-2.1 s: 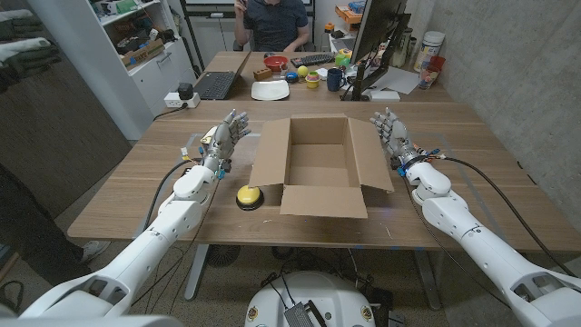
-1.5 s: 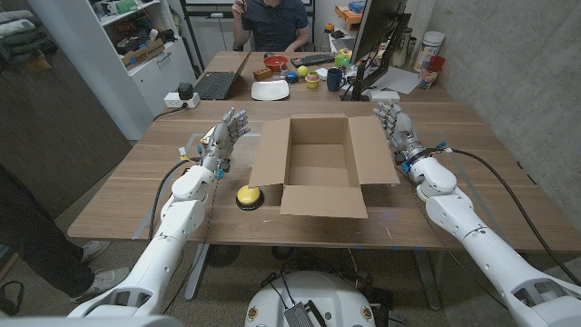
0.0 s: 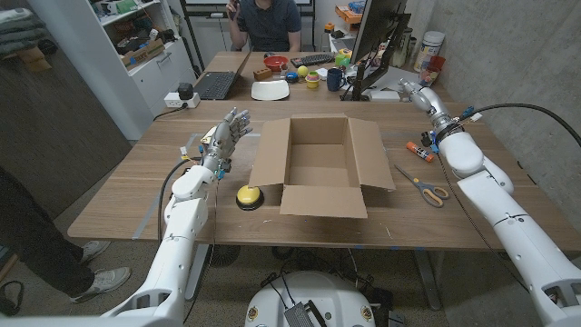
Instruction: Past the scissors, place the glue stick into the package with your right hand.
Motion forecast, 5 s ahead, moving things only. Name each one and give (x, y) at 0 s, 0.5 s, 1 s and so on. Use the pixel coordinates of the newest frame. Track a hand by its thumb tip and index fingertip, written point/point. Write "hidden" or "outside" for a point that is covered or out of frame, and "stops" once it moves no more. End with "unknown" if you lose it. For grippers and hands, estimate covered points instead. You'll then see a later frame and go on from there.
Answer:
right robot hand: (401, 81)/(399, 84) (413, 79)/(414, 80) (425, 76)/(428, 75) (431, 80)/(438, 78) (432, 88)/(444, 85) (430, 97)/(446, 90) (427, 108)/(443, 98) (424, 116)/(441, 106) (421, 124)/(438, 114) (415, 132)/(433, 121) (412, 136)/(429, 126)

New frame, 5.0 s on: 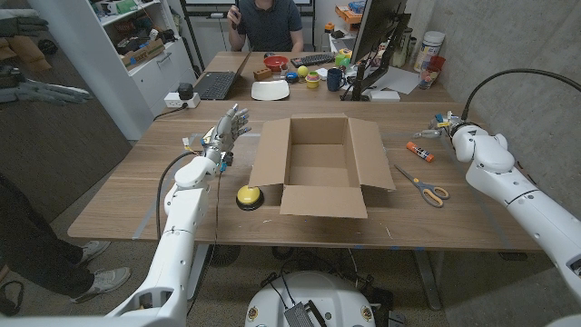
orange glue stick: (419, 152) (419, 152) (419, 152) (419, 152) (419, 152) (419, 153) (420, 151) (421, 145) (422, 138) (424, 131) (425, 124)
right robot hand: (412, 136)/(429, 126) (410, 141)/(426, 133) (407, 145)/(423, 138) (409, 149)/(422, 142) (413, 153)/(422, 144) (417, 156)/(421, 147) (417, 156)/(421, 147) (417, 149)/(422, 140) (418, 142)/(423, 134) (419, 135)/(425, 126) (421, 129)/(427, 119)

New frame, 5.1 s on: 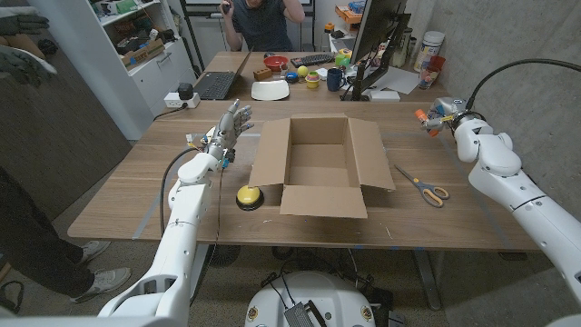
orange glue stick: (426, 123) (422, 119) (416, 116) (403, 115) (389, 115) (374, 116) (358, 120) (343, 127) (333, 137) (326, 149) (320, 161)
left robot hand: (238, 100)/(250, 106) (237, 99)/(250, 106) (236, 99)/(249, 106) (234, 100)/(247, 107) (232, 102)/(246, 108) (230, 103)/(244, 109) (229, 104)/(242, 110) (229, 106)/(241, 112) (228, 108)/(241, 114) (227, 112)/(241, 117) (226, 114)/(240, 119)
right robot hand: (421, 127)/(428, 117) (417, 124)/(423, 114) (411, 121)/(417, 111) (399, 121)/(405, 110) (385, 122)/(391, 111) (371, 123)/(376, 112) (357, 127)/(360, 115) (345, 134)/(345, 123) (336, 145)/(334, 133) (329, 155)/(325, 144) (323, 166)/(318, 156)

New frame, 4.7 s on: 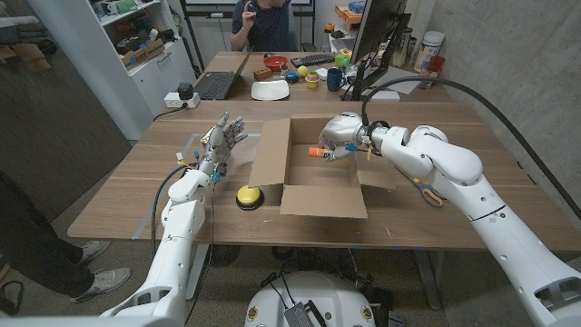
orange glue stick: (324, 153) (317, 165) (310, 176) (310, 185) (308, 187) (308, 187) (305, 186) hidden hidden hidden hidden
right robot hand: (328, 159)/(322, 149) (320, 171)/(315, 161) (313, 180)/(308, 172) (313, 188)/(305, 180) (313, 189)/(303, 182) (315, 189)/(303, 182) (314, 187)/(301, 181) (318, 186)/(301, 179) (320, 183)/(302, 174) (318, 179)/(301, 165) (314, 176)/(299, 157)

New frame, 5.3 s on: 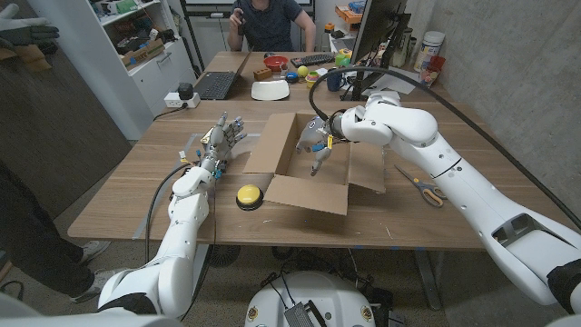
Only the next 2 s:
right robot hand: (312, 174)/(298, 153) (314, 166)/(299, 143) (314, 156)/(302, 132) (317, 143)/(307, 118) (320, 133)/(312, 109)

